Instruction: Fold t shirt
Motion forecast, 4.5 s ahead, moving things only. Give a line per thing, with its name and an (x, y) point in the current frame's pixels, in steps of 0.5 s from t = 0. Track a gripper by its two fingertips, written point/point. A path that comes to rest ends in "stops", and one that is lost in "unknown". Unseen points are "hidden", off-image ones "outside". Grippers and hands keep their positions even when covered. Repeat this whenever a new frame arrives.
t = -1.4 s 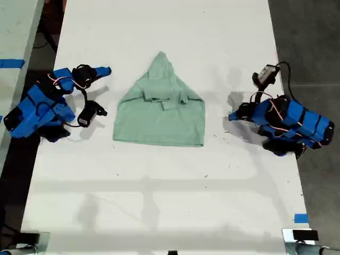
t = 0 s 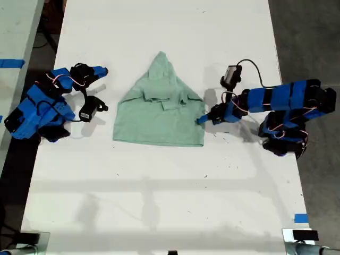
robot's right gripper: (215, 122)/(204, 120) (206, 118)/(205, 118) (189, 108)/(189, 108) (172, 112)/(159, 114) (197, 100)/(180, 101) (227, 114)/(226, 114) (231, 115)/(224, 112) (231, 116)/(226, 117) stops

